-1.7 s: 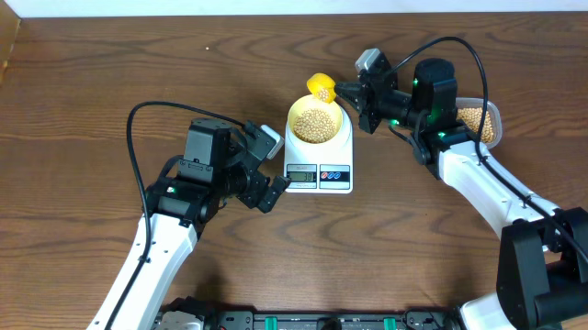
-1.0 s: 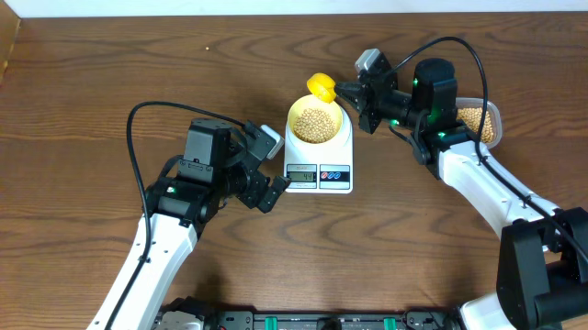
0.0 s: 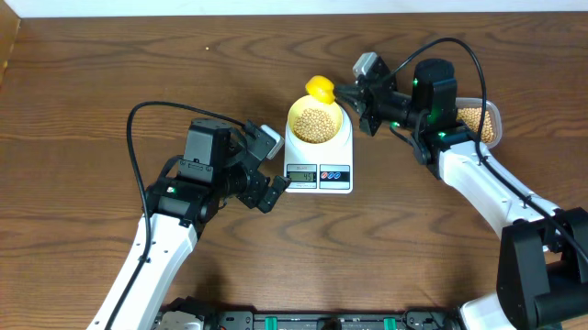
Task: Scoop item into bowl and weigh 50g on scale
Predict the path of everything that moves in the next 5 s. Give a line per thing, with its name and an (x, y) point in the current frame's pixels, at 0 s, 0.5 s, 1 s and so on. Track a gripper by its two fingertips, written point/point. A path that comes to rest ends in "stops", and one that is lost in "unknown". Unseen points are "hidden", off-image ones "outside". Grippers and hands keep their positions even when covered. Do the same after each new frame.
yellow plastic scoop: (323, 90) (324, 95) (329, 92) (348, 57) (401, 49) (437, 73) (466, 105) (462, 112) (458, 120) (454, 128) (464, 119)
robot's right gripper: (335, 93)/(335, 93) (335, 96)/(335, 96) (343, 92)/(343, 92) (361, 53)/(361, 53) (433, 43)/(433, 43) (458, 64)/(458, 64) (480, 96)/(480, 96) (473, 112)/(473, 112) (463, 119)/(463, 119) (462, 119)/(462, 119) (479, 107)/(479, 107)

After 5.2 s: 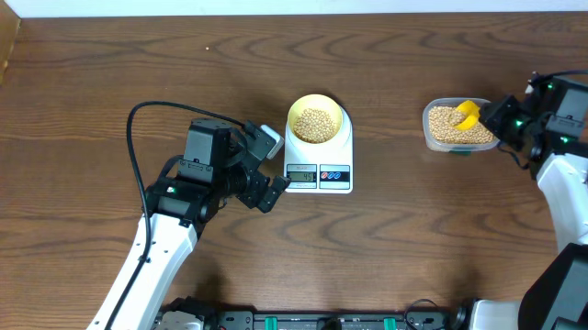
yellow plastic scoop: (469, 115) (465, 112) (456, 109) (434, 102) (401, 91) (366, 88) (349, 92) (343, 94) (336, 96) stops
robot's right gripper: (484, 108)/(484, 108) (484, 104)/(484, 104) (477, 103)/(477, 103) (462, 92)/(462, 92) (423, 84)/(423, 84) (380, 81)/(380, 81) (362, 87)/(362, 87) (358, 88)/(358, 88) (350, 92)/(350, 92) stops

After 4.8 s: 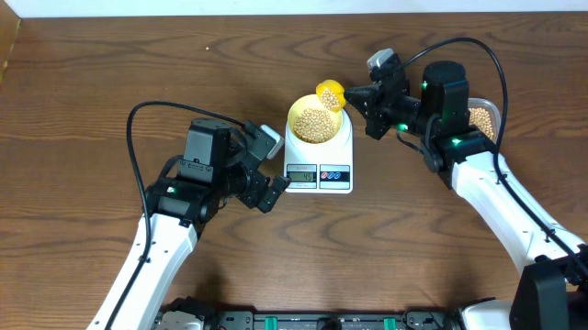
yellow plastic scoop: (334, 95) (334, 95) (333, 96) (333, 96) (334, 95) (335, 93) (337, 91) (340, 90) (348, 88) (371, 80) (386, 79)
robot's right gripper: (346, 94)/(346, 94) (346, 94)/(346, 94) (346, 94)/(346, 94) (346, 94)/(346, 94) (347, 93)/(347, 93) (349, 92)/(349, 92) (349, 90)/(349, 90) (350, 89)/(350, 89) (363, 82)/(363, 82) (401, 74)/(401, 74) (410, 74)/(410, 74)

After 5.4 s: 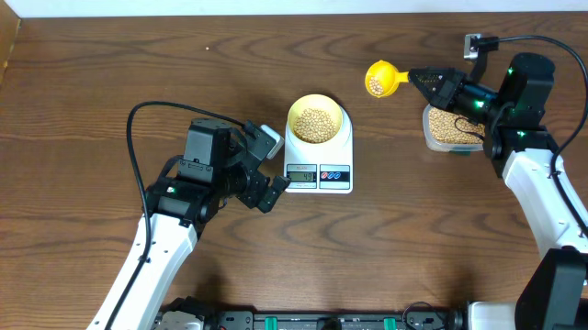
yellow plastic scoop: (386, 79) (380, 81) (352, 89) (335, 96) (335, 99) (332, 100) (329, 102) (328, 103) (329, 102) (331, 100) (336, 100)
robot's right gripper: (410, 73)/(410, 73) (405, 74)/(405, 74) (365, 84)/(365, 84) (352, 90)/(352, 90) (346, 95)/(346, 95) (343, 96)/(343, 96) (340, 96)/(340, 96) (340, 98)/(340, 98) (341, 97)/(341, 97) (342, 96)/(342, 96) (349, 93)/(349, 93)

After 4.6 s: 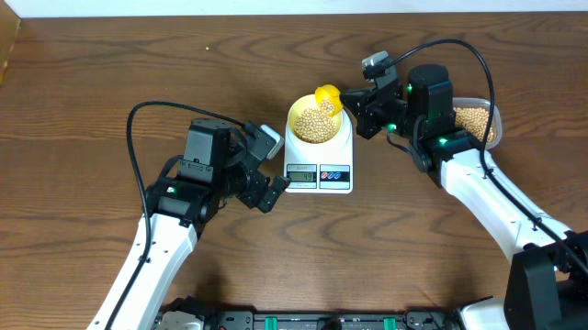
yellow plastic scoop: (331, 100) (337, 100) (347, 98) (349, 97) (349, 97) (350, 95) (349, 97) (345, 100) (341, 104) (336, 103) (330, 105)
robot's right gripper: (342, 96)/(342, 96) (351, 93)/(351, 93) (370, 89)/(370, 89) (370, 89)/(370, 89) (370, 89)/(370, 89) (372, 88)/(372, 88) (372, 87)/(372, 87) (352, 95)/(352, 95) (352, 96)/(352, 96) (347, 98)/(347, 98) (341, 99)/(341, 99)

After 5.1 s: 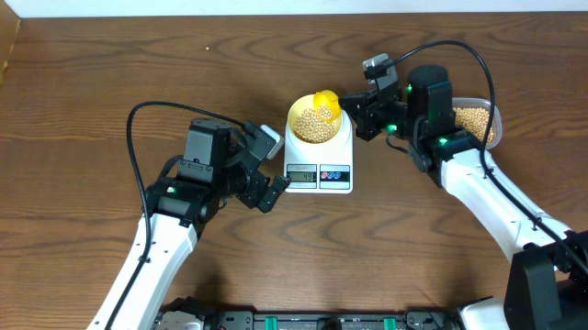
yellow plastic scoop: (329, 105) (330, 103) (330, 104) (331, 105) (330, 107) (330, 107) (329, 106) (328, 109) (327, 108) (329, 100) (347, 97)
robot's right gripper: (341, 100)/(341, 100) (341, 98)/(341, 98) (341, 100)/(341, 100) (341, 104)/(341, 104) (340, 103)/(340, 103) (341, 104)/(341, 104) (340, 103)/(340, 103) (336, 106)/(336, 106) (337, 102)/(337, 102) (342, 95)/(342, 95) (369, 85)/(369, 85)

